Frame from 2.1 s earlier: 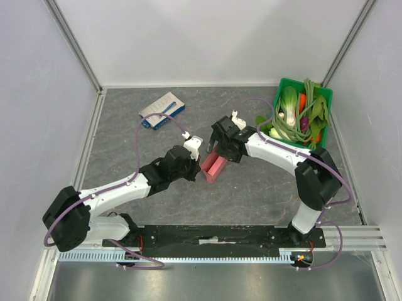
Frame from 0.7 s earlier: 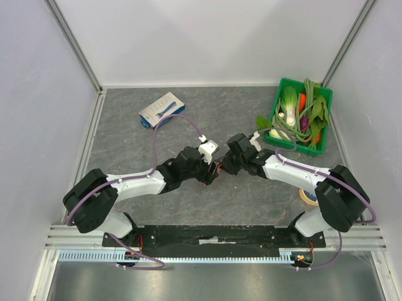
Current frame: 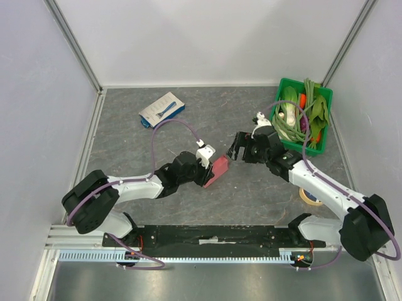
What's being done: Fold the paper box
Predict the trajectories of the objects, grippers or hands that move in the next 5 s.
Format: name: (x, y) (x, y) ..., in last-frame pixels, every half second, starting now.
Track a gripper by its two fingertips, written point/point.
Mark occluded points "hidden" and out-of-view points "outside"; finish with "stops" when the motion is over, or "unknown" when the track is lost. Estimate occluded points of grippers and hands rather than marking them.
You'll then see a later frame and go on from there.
robot's left gripper: (210, 171)/(214, 174) (207, 176)/(210, 180) (207, 176)/(210, 180) (208, 176)/(210, 181) (207, 176)/(210, 181) (206, 176)/(209, 181) (207, 177)/(210, 181) (205, 174)/(211, 183) (195, 156)/(209, 165) (185, 168)/(194, 172) (193, 169)/(197, 173)
robot's right gripper: (227, 153)/(245, 155) (227, 163)/(234, 158) (229, 163)/(234, 157) (228, 162)/(231, 158) (227, 161)/(227, 161) (226, 161)/(226, 161) (227, 164)/(227, 164) stops

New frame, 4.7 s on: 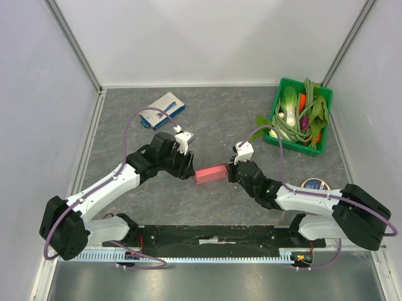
robot's left gripper: (186, 169)/(194, 173) (192, 169)/(196, 173) (191, 170)/(194, 173) (193, 171)/(193, 171) (195, 172)/(195, 172) stops

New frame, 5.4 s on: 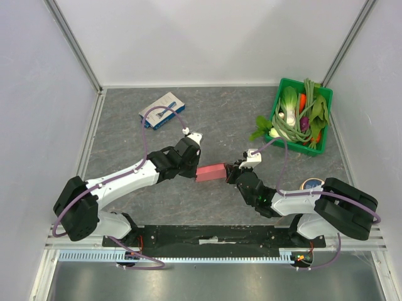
pink paper box: (210, 172) (210, 174) (204, 176) (201, 175) (199, 175) (200, 175) (203, 174) stops
robot's left gripper: (196, 172)/(196, 172) (197, 175)/(197, 175) (191, 172)/(199, 173) (188, 170)/(193, 171) (184, 171)/(188, 172) (184, 173)/(184, 173) (188, 171)/(188, 171) (188, 170)/(189, 170) (187, 173)/(187, 173) stops
robot's right gripper: (225, 165)/(225, 165) (224, 166)/(224, 166) (220, 168)/(220, 168) (217, 170)/(217, 170) (215, 172)/(215, 172) (214, 173)/(214, 173) (219, 173)/(219, 173) stops

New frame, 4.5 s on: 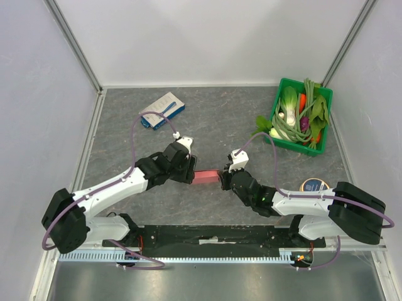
pink paper box: (203, 176) (203, 176) (203, 176) (203, 176) (203, 177) (205, 176) (206, 173) (207, 173) (207, 173) (206, 170) (204, 167)
robot's left gripper: (181, 172)/(193, 176) (186, 173)/(189, 174) (187, 173)/(187, 173) (186, 173)/(186, 173) (187, 173)/(187, 173) (188, 172)/(188, 172) (190, 172)/(190, 172) (190, 172)/(190, 172) (191, 174)/(191, 174) (188, 181)/(195, 182) (180, 174)/(193, 173)
robot's right gripper: (218, 172)/(218, 172) (218, 172)/(218, 172) (218, 172)/(218, 172) (218, 171)/(218, 171) (218, 174)/(219, 174) (217, 180)/(234, 177) (211, 161)/(221, 172) (210, 162)/(216, 173) (210, 166)/(214, 174) (210, 166)/(212, 172) (208, 165)/(209, 170)

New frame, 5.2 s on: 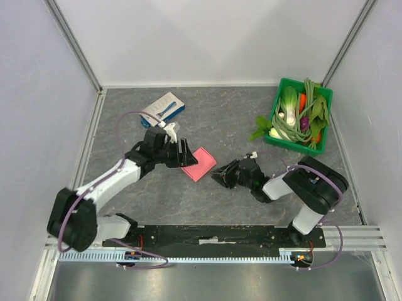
pink paper box: (199, 164) (196, 163) (195, 162) (195, 163) (199, 167) (205, 171) (208, 171) (212, 170) (215, 170) (217, 171) (218, 173)
robot's left gripper: (186, 163)/(197, 162) (186, 155)/(195, 155) (182, 155)/(182, 155) (184, 159)/(184, 159) (190, 162)/(190, 162) (199, 161)/(199, 161) (198, 158)/(199, 158) (204, 163)/(204, 163) (207, 165)/(207, 165) (206, 165)/(206, 165) (200, 179)/(200, 179)
robot's right gripper: (210, 172)/(212, 175) (207, 168)/(214, 171) (208, 181)/(208, 181) (206, 180)/(206, 180) (202, 178)/(202, 178) (197, 184)/(197, 184) (226, 180)/(226, 180) (231, 174)/(231, 174) (226, 162)/(226, 162) (230, 163)/(230, 163) (235, 181)/(235, 181)

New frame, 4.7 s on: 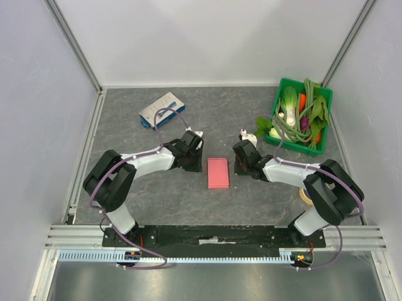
pink paper box: (218, 173) (218, 173) (219, 175) (220, 175) (226, 179) (226, 179) (226, 179) (224, 185) (216, 201) (215, 205) (214, 205)
robot's left gripper: (200, 170)/(201, 170) (206, 182)/(206, 182) (209, 185)/(209, 185) (209, 184)/(210, 185) (201, 182)/(212, 184) (209, 172)/(216, 173) (201, 179)/(208, 180) (213, 182)/(219, 183) (206, 200)/(209, 200) (206, 203)/(208, 203) (205, 204)/(207, 204)
robot's right gripper: (237, 168)/(237, 168) (231, 184)/(231, 184) (229, 187)/(229, 187) (229, 185)/(229, 185) (247, 183)/(258, 183) (233, 172)/(249, 170) (228, 178)/(238, 177) (227, 180)/(231, 180) (222, 201)/(225, 201) (222, 205)/(225, 205) (222, 205)/(225, 205)

